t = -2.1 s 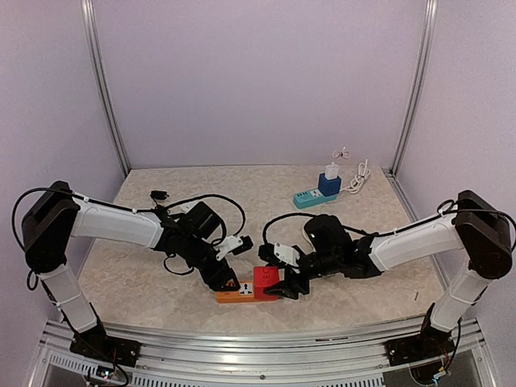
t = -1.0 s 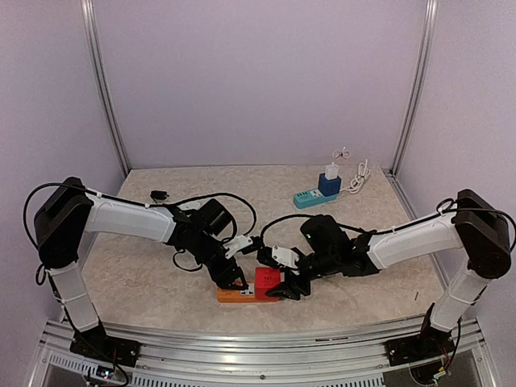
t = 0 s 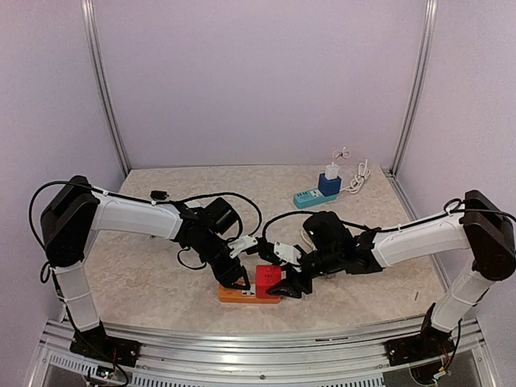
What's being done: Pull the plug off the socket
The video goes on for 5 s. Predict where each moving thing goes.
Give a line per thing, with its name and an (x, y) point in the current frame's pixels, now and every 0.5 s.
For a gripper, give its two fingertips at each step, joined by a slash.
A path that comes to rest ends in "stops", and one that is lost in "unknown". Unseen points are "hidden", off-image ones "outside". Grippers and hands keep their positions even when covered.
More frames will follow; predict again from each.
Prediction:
red cube adapter: (268, 281) (265, 266) (274, 254) (277, 243) (280, 233) (287, 226) (289, 223) (281, 220) (232, 210) (147, 201) (133, 212)
robot's left gripper: (240, 276)/(247, 289) (240, 275)/(247, 288) (230, 237)/(244, 258) (228, 228)/(235, 267) (255, 227)/(274, 271) (263, 214)/(288, 253) (273, 215)/(293, 243) (276, 214)/(293, 237) (229, 199)/(249, 213) (125, 202)/(143, 195) (122, 215)/(139, 209)
robot's right gripper: (268, 292)/(270, 271) (263, 279)/(265, 256) (273, 265)/(277, 242) (280, 262)/(283, 239) (278, 240)/(286, 225) (282, 232)/(293, 223) (283, 226)/(295, 219) (284, 226)/(297, 219) (306, 199)/(330, 189) (304, 209)/(329, 198) (293, 224)/(316, 211)

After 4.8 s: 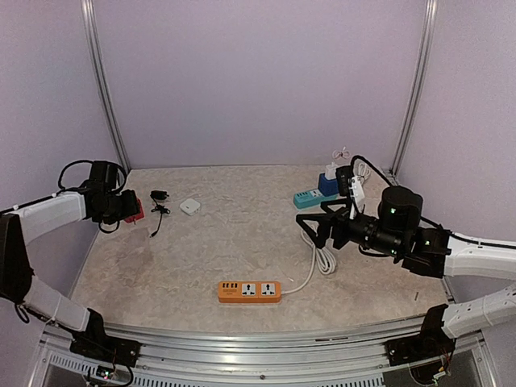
red cube adapter: (131, 210) (137, 215) (141, 217) stops
orange power strip: (249, 292) (249, 292) (249, 292) (249, 292) (249, 291) (255, 284) (292, 258) (336, 240) stops
robot's left gripper: (121, 212)/(138, 206) (128, 220)/(144, 214) (128, 222)/(151, 215) (140, 188)/(168, 182) (141, 187)/(170, 181) (143, 192)/(171, 187) (146, 191)/(174, 186) (148, 192)/(176, 187) (192, 192)/(219, 196) (186, 202)/(213, 205) (180, 202)/(208, 205)
robot's right gripper: (298, 218)/(322, 205) (284, 240)/(305, 224) (278, 252)/(295, 234) (254, 280)/(266, 257) (246, 302)/(254, 278) (252, 297)/(258, 282) (301, 260)/(312, 252) (331, 245)/(346, 241) (327, 237)/(349, 231) (320, 198)/(344, 194) (324, 193)/(344, 187)

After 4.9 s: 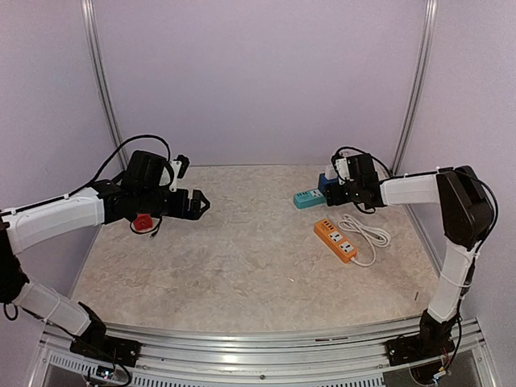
teal power strip: (315, 197) (315, 197) (312, 195) (307, 196) (297, 203) (267, 236) (249, 279) (246, 286) stops
blue cube adapter: (329, 185) (329, 185) (325, 183) (320, 182) (310, 189) (279, 216) (258, 254) (256, 261) stops
white charger with cable: (331, 171) (331, 171) (326, 169) (321, 169) (312, 175) (280, 202) (258, 241) (255, 247) stops
robot's left gripper: (180, 202)/(208, 205) (178, 202)/(206, 205) (176, 199)/(205, 202) (174, 195)/(202, 198) (174, 196)/(203, 198) (173, 209)/(201, 211) (191, 235)/(219, 241) (202, 242)/(232, 251) (227, 247)/(256, 257) (239, 249)/(261, 257) (246, 249)/(257, 253)
robot's right gripper: (325, 193)/(346, 188) (323, 186)/(343, 180) (319, 187)/(337, 180) (316, 184)/(330, 179) (308, 191)/(321, 185) (278, 223)/(289, 212) (261, 267)/(270, 250) (260, 271)/(275, 243) (258, 272)/(270, 245) (256, 273)/(267, 249) (256, 272)/(265, 253)

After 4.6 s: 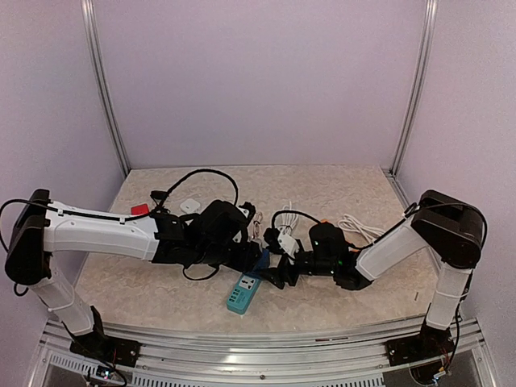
white charger with cable: (254, 249) (254, 247) (253, 246) (251, 243) (249, 242) (247, 243) (247, 226) (236, 212) (187, 196) (179, 186) (205, 179)
robot's left gripper: (240, 249)/(260, 256) (247, 249)/(256, 252) (246, 248)/(256, 252) (246, 247)/(255, 251) (242, 245)/(252, 248) (241, 247)/(250, 250) (244, 236)/(253, 240) (232, 217)/(241, 219) (179, 201)/(187, 200) (174, 188)/(180, 185) (199, 182)/(205, 180)
robot's right gripper: (256, 273)/(267, 250) (256, 271)/(265, 253) (256, 270)/(264, 253) (255, 269)/(263, 252) (252, 268)/(261, 250) (251, 269)/(259, 251) (250, 269)/(258, 252) (250, 273)/(261, 252) (250, 264)/(265, 237) (262, 229)/(283, 201) (277, 244)/(296, 217)

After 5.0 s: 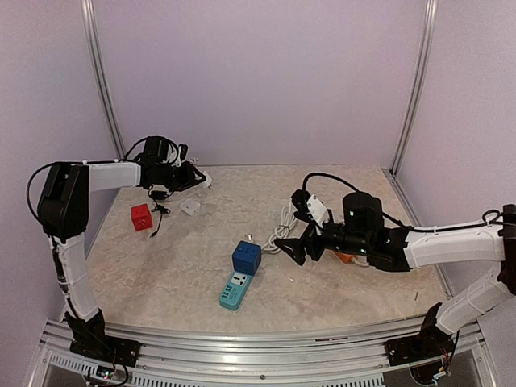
white charger with cable: (205, 179) (202, 184) (209, 187) (213, 189) stops
robot's left gripper: (198, 181)/(204, 179) (197, 187)/(202, 183) (186, 196)/(204, 185) (177, 168)/(203, 163) (197, 201)/(225, 208) (203, 259)/(231, 269) (209, 278)/(235, 287) (212, 283)/(237, 291) (213, 283)/(238, 290) stops
robot's right gripper: (276, 242)/(295, 215) (282, 245)/(301, 219) (282, 244)/(302, 219) (282, 243)/(303, 218) (282, 241)/(302, 217) (268, 252)/(283, 227) (252, 260)/(264, 235) (245, 266)/(254, 243) (244, 266)/(250, 248) stops

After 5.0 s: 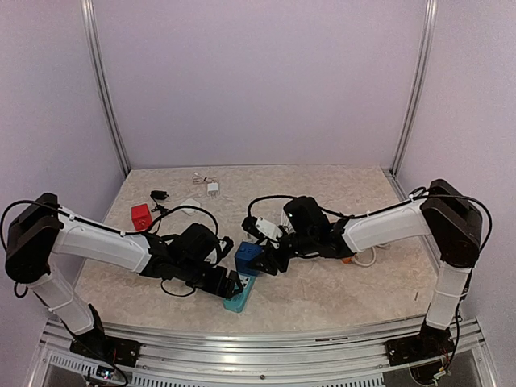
blue cube adapter: (249, 258) (248, 250) (255, 232) (258, 223) (257, 231) (253, 234) (247, 233) (216, 237) (177, 236) (179, 237) (181, 231)
robot's left gripper: (217, 282)/(241, 289) (219, 282)/(243, 288) (214, 274)/(240, 283) (220, 231)/(248, 247) (234, 231)/(262, 252) (242, 233)/(264, 249) (241, 233)/(261, 247) (200, 238)/(218, 243) (163, 240)/(182, 240) (169, 238)/(187, 238) (169, 232)/(190, 233)
robot's right gripper: (247, 266)/(254, 249) (247, 262)/(254, 244) (253, 237)/(262, 221) (256, 228)/(267, 216) (257, 234)/(267, 225) (253, 236)/(262, 227) (251, 235)/(262, 226) (259, 226)/(276, 211) (265, 236)/(284, 219) (266, 239)/(285, 222) (269, 245)/(287, 227)

